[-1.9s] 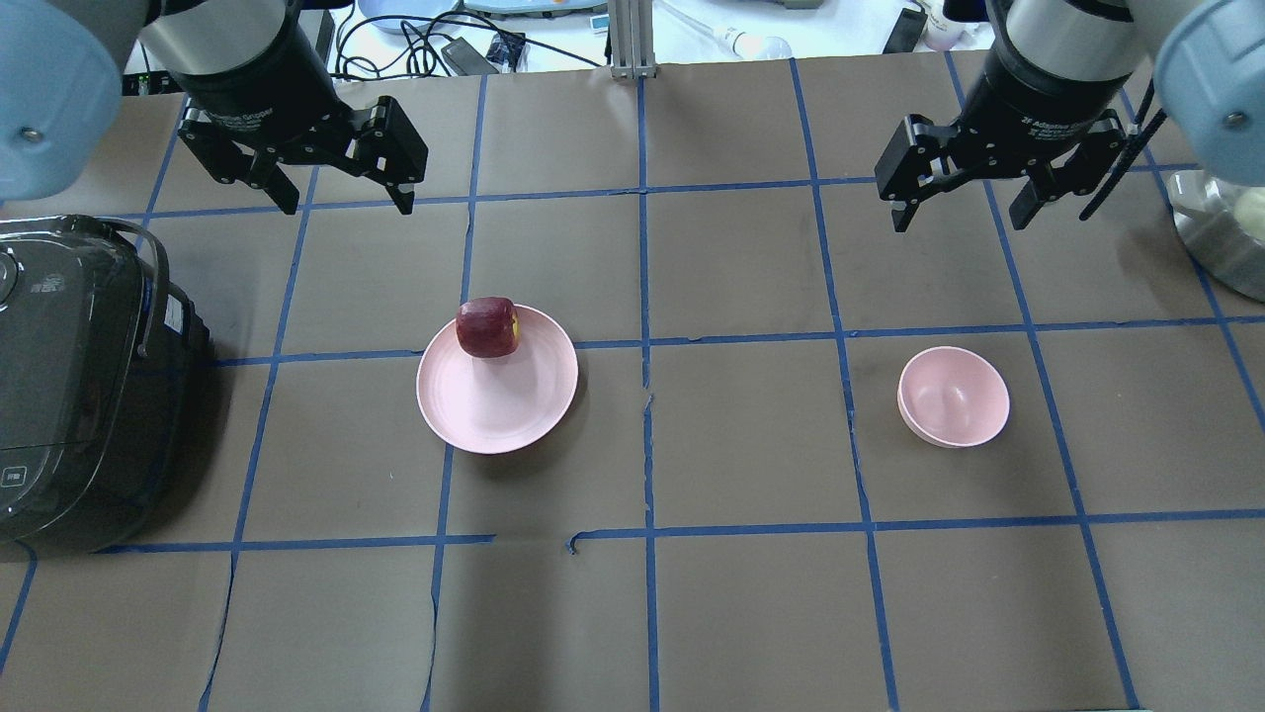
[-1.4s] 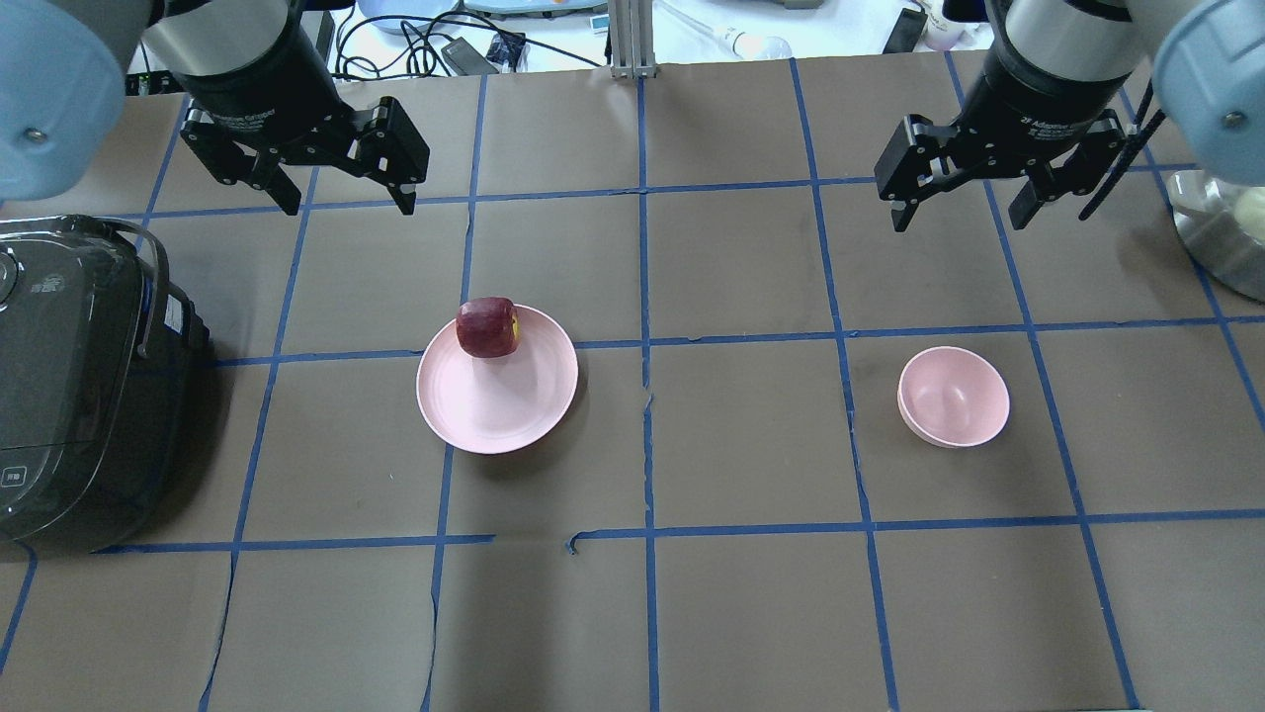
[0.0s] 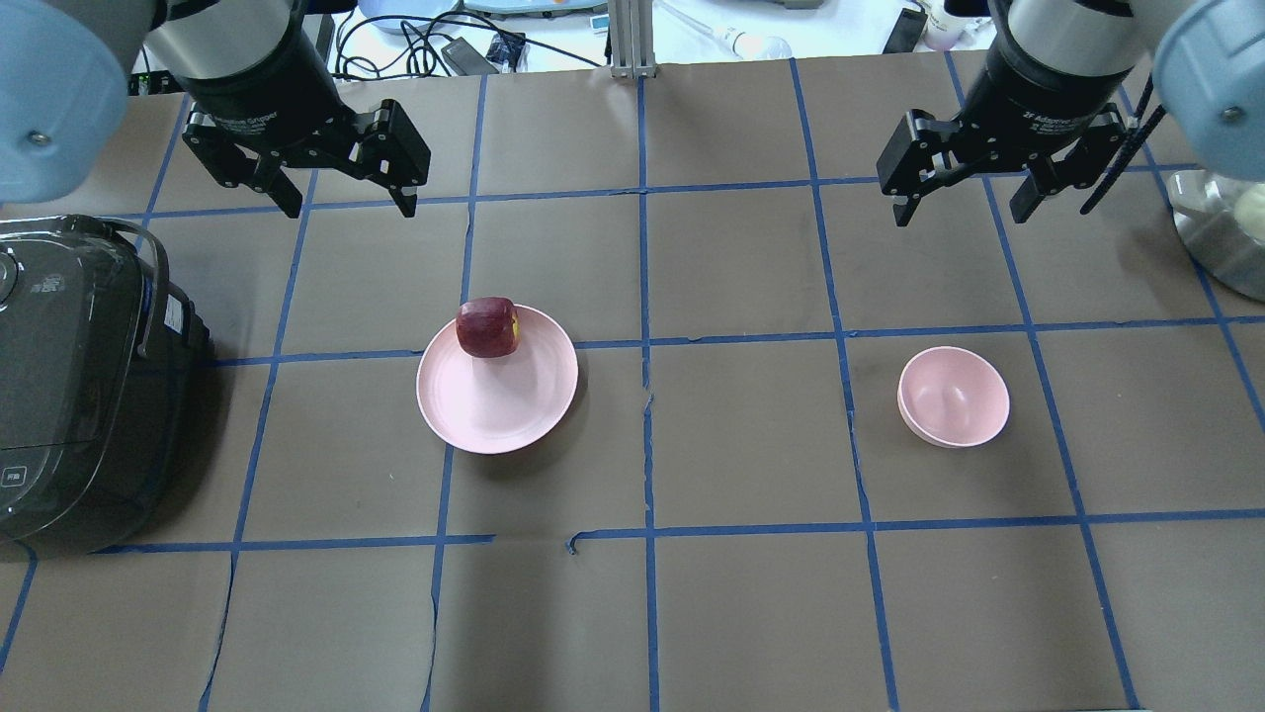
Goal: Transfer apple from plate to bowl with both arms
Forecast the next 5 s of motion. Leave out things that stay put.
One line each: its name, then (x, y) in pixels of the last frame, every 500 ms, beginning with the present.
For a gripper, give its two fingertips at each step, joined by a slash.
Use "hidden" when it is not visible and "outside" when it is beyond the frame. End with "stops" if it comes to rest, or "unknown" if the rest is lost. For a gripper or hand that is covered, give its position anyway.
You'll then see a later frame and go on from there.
small pink bowl: (953, 398) (953, 398) (953, 398) (953, 398) (953, 398) (953, 398) (953, 398) (947, 391) (929, 370) (843, 356) (784, 374)
robot's left gripper: (304, 211)/(409, 209) (304, 211)/(409, 209) (305, 211)/(409, 209) (327, 212)/(425, 210) (373, 217)/(458, 212) (407, 244)/(482, 237) (426, 283)/(497, 277) (443, 307)/(512, 301) (451, 320)/(518, 315) (460, 334)/(517, 330) (459, 331)/(511, 328)
robot's right gripper: (904, 215)/(1012, 212) (904, 218)/(1012, 215) (910, 224)/(1017, 221) (962, 231)/(1062, 222) (991, 277)/(1073, 264) (975, 354)/(1048, 345) (957, 392)/(1027, 384) (965, 396)/(1006, 392) (979, 376)/(982, 375) (891, 351)/(894, 351) (819, 370)/(822, 370)

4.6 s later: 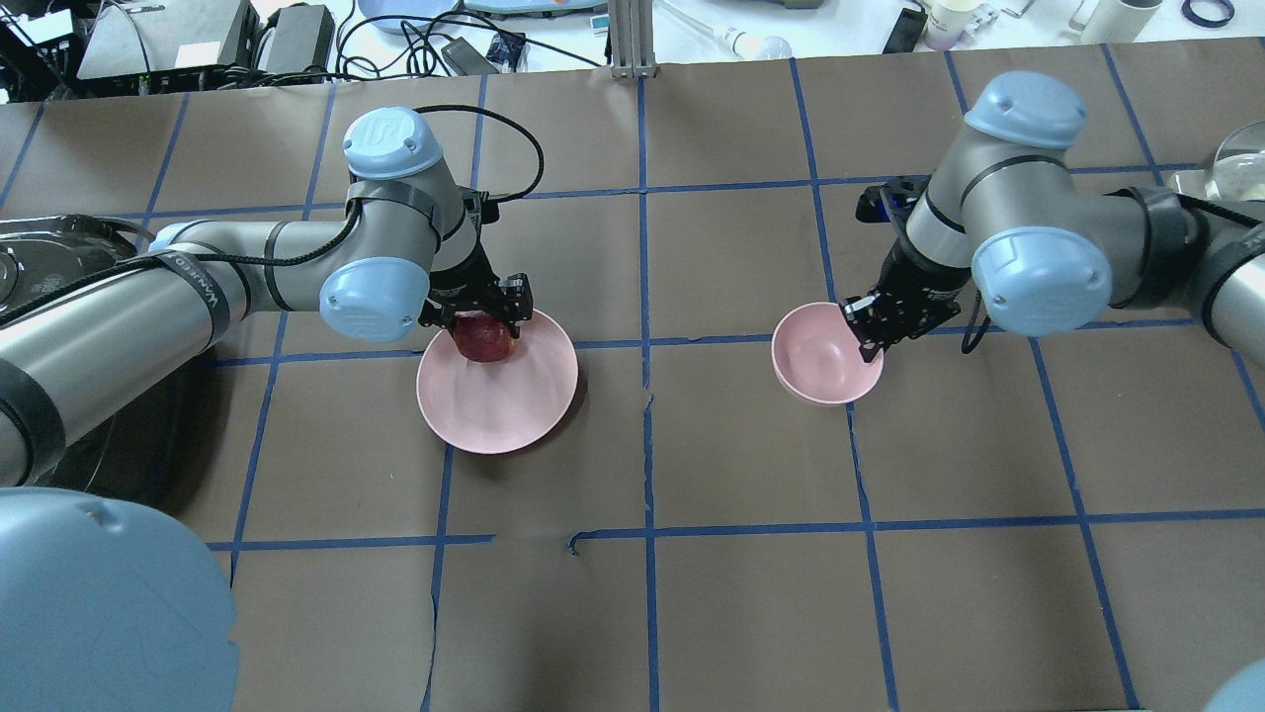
red apple: (484, 332) (479, 323) (495, 314) (514, 306) (601, 309) (697, 341) (750, 368) (761, 370) (758, 379) (760, 391) (763, 403)
small pink bowl: (826, 354) (776, 377) (765, 384) (757, 390) stops
robot's left gripper: (461, 336)/(515, 332) (458, 327)/(511, 325) (451, 309)/(506, 307) (479, 303)/(535, 299) (571, 308)/(630, 299) (672, 339)/(733, 327) (716, 367)/(775, 355) (721, 369)/(778, 357) (717, 373)/(774, 363) (722, 384)/(780, 373) (721, 383)/(786, 371)
robot's right gripper: (874, 353)/(878, 353) (815, 374)/(819, 374) (801, 394)/(805, 394) (774, 370)/(830, 368) (841, 265)/(925, 264) (928, 201)/(1019, 206) (1010, 208)/(1112, 203) (1019, 202)/(1125, 195) (1018, 195)/(1125, 190) (1019, 191)/(1126, 186) (1021, 182)/(1129, 178)

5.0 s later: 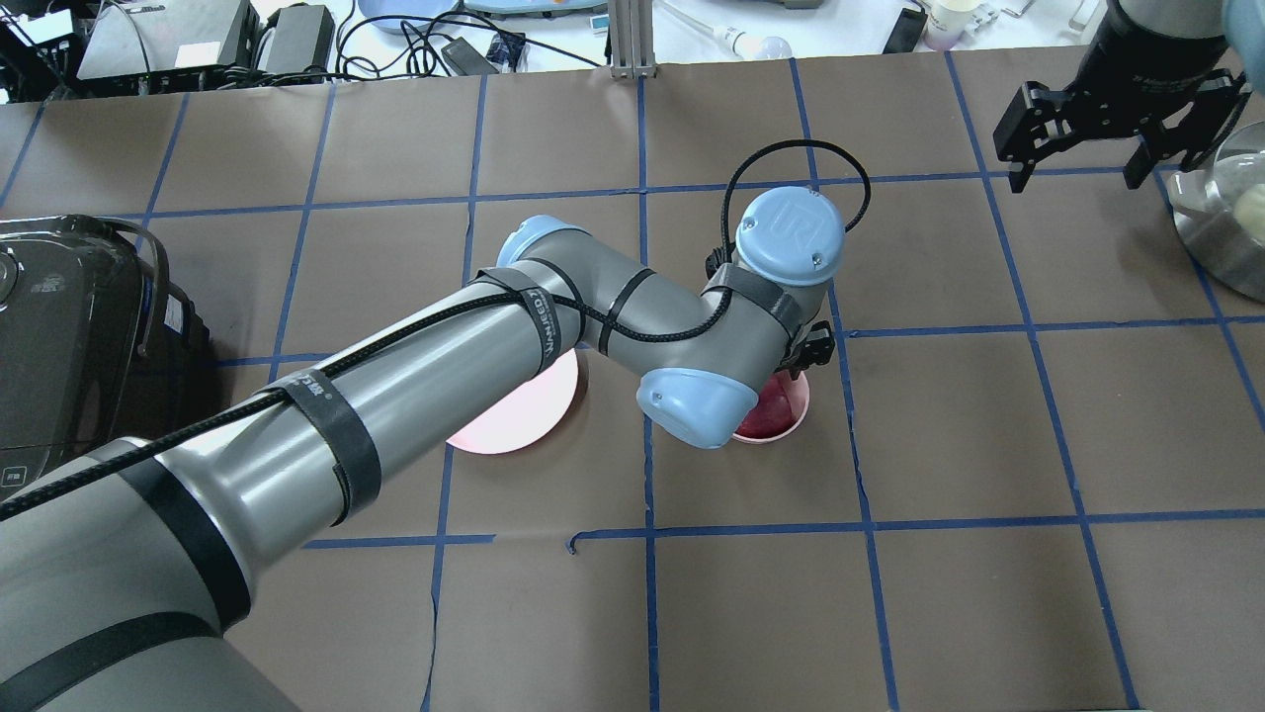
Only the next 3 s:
robot's left gripper: (721, 384)/(786, 371) (709, 353)/(787, 344) (596, 288)/(683, 283) (390, 228)/(488, 224) (274, 196)/(375, 192) (256, 175)/(360, 173) (263, 179)/(367, 178)
robot's right gripper: (1021, 182)/(1129, 178) (1021, 177)/(1129, 173) (963, 177)/(1071, 174) (872, 217)/(977, 220) (853, 230)/(959, 233) (862, 227)/(969, 228) (869, 227)/(977, 227)

